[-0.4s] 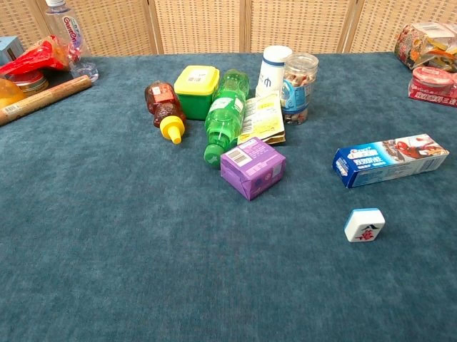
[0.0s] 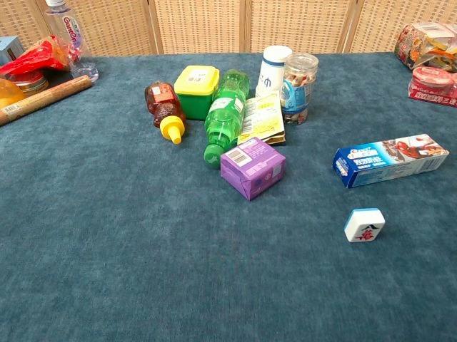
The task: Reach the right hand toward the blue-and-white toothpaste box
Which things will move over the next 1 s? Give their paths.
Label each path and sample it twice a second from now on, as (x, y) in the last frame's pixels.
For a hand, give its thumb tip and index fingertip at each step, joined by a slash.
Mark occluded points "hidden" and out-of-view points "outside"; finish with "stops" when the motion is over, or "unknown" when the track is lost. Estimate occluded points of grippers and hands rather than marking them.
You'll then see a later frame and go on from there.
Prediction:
five-fingered robot hand: outside (442, 186)/(404, 99) (398, 191)/(362, 116)

